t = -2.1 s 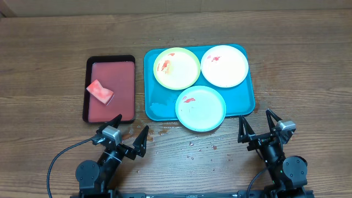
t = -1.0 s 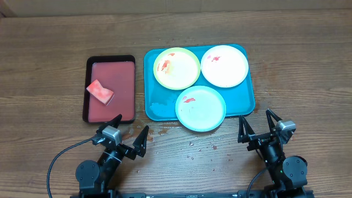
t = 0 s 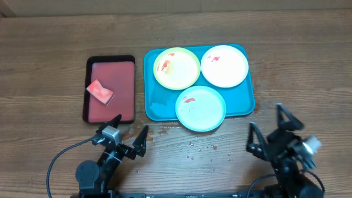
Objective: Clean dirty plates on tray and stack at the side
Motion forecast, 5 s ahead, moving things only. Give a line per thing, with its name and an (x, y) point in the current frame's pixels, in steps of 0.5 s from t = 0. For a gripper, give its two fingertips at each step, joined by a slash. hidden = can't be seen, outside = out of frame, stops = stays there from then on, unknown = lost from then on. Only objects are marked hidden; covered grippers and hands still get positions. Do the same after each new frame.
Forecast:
pink sponge: (100, 92) (100, 92) (100, 92) (100, 92) (100, 92) (101, 94) (104, 95) (106, 93) (104, 94) (108, 94) (111, 91)
robot's left gripper: (121, 115)/(146, 125) (107, 107)/(138, 120) (95, 73)/(129, 83) (83, 72)/(112, 62) (81, 92)/(96, 73) (95, 97)/(109, 81) (99, 102)/(113, 87) (106, 93)/(106, 92) (95, 91)/(114, 75) (101, 98)/(118, 84) (109, 93)/(109, 93)
robot's right gripper: (251, 120)/(279, 104) (279, 102)/(320, 98) (256, 71)/(294, 65) (224, 64)/(254, 57) (234, 57)/(265, 62) (234, 58)/(265, 64) (234, 59)/(265, 63) (238, 56)/(267, 60) stops

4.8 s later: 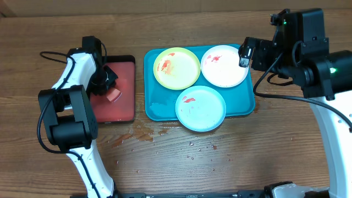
pink sponge: (112, 93) (111, 86) (114, 86) (118, 86) (118, 86) (117, 87) (117, 87) (117, 88) (119, 88) (121, 87) (123, 81)
robot's left gripper: (109, 92)/(111, 90) (108, 83)/(109, 82) (117, 73)/(117, 73) (116, 78)/(121, 74) (111, 88)/(126, 75) (112, 84)/(127, 77) (109, 84)/(119, 78) (113, 84)/(122, 77) (117, 87)/(123, 83) (124, 82)/(124, 82) (120, 75)/(120, 75)
robot's right gripper: (237, 55)/(269, 59) (237, 55)/(269, 59) (238, 58)/(270, 63) (238, 61)/(270, 65) (238, 61)/(271, 64) stops

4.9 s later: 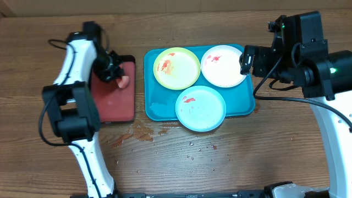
pink sponge: (122, 81) (125, 81) (126, 81) (126, 83) (121, 84) (118, 83) (118, 83) (119, 84) (119, 89) (115, 83) (108, 77)
robot's left gripper: (123, 76)/(123, 76) (120, 81)/(122, 79) (109, 89)/(110, 87) (123, 84)/(137, 77) (119, 84)/(129, 80) (114, 82)/(126, 76) (106, 84)/(118, 79) (114, 85)/(125, 81) (119, 85)/(119, 85) (113, 75)/(114, 75) (106, 73)/(106, 73)
robot's right gripper: (238, 64)/(271, 66) (239, 64)/(271, 66) (239, 64)/(271, 67) (238, 62)/(271, 65) (238, 63)/(271, 65) (238, 63)/(271, 66) (238, 63)/(271, 65) (238, 63)/(271, 65) (242, 60)/(266, 62) (242, 41)/(259, 43) (220, 45)/(237, 48)

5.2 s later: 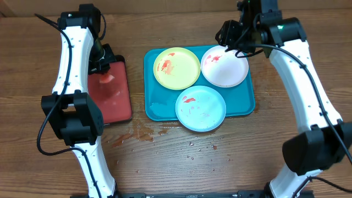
pink sponge: (106, 78) (108, 78) (111, 78) (112, 77) (112, 77) (117, 75) (145, 70) (168, 73) (165, 77) (166, 74) (173, 72)
yellow plate: (177, 68) (177, 68) (177, 68) (176, 68) (175, 68) (171, 69) (172, 72) (172, 73) stops
robot's left gripper: (105, 73)/(105, 73) (105, 73)/(105, 73) (108, 73)/(109, 72) (110, 72)/(110, 72) (110, 72)/(110, 72) (118, 70)/(118, 70) (147, 63)/(147, 63) (170, 65)/(170, 65) (157, 70)/(157, 70) (163, 60)/(163, 60) (174, 69)/(174, 69)
robot's right gripper: (217, 41)/(228, 44) (196, 64)/(207, 68) (197, 68)/(206, 71) (195, 74)/(203, 77) (194, 74)/(203, 77) (198, 74)/(198, 74) (199, 76)/(199, 76) (200, 76)/(200, 76) (200, 78)/(200, 78) stops

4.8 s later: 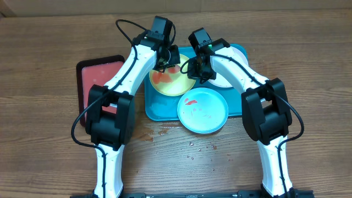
pink sponge: (173, 69) (172, 76) (167, 70) (165, 65) (162, 76) (150, 69) (142, 67) (135, 66) stops
yellow plate: (173, 75) (173, 76) (172, 77) (172, 77) (172, 78) (173, 76) (177, 63) (181, 46) (183, 42) (180, 56) (206, 60)
robot's left gripper: (173, 62)/(173, 62) (172, 71)/(172, 71) (150, 77)/(150, 77) (165, 57)/(165, 57) (164, 72)/(164, 72) (144, 66)/(144, 66) (145, 59)/(145, 58) (129, 60)/(130, 60) stops
robot's right gripper: (201, 79)/(201, 79) (201, 80)/(201, 80) (199, 81)/(199, 81) (200, 80)/(200, 80) (200, 81)/(200, 81) (200, 78)/(200, 78) (209, 60)/(209, 60) (210, 37)/(210, 37) (192, 37)/(192, 37) (192, 48)/(192, 48) (227, 31)/(227, 31)

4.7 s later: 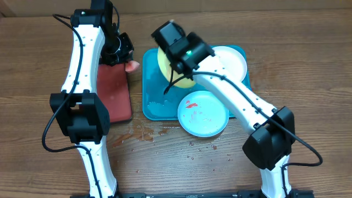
pink sponge: (132, 66) (134, 65) (137, 64) (146, 61) (161, 60) (162, 62) (161, 65) stops
yellow plate: (178, 65) (225, 57) (272, 48) (279, 59) (278, 62) stops
light blue plate: (203, 114) (203, 114) (203, 114) (203, 114) (203, 114) (203, 114) (203, 114) (203, 114) (203, 114) (203, 114) (199, 106)
robot's left gripper: (130, 60)/(130, 60) (130, 60)/(130, 60) (134, 59)/(134, 59) (145, 54)/(145, 54) (161, 52)/(161, 52) (161, 58)/(161, 58) stops
robot's right gripper: (197, 48)/(197, 48) (279, 30)/(279, 30) (307, 56)/(307, 56) (299, 66)/(308, 73) (267, 61)/(277, 68) (236, 85)/(246, 88) (229, 104)/(238, 106) (226, 106)/(246, 108) (226, 115)/(236, 118) (225, 121)/(234, 125) (221, 122)/(224, 124)

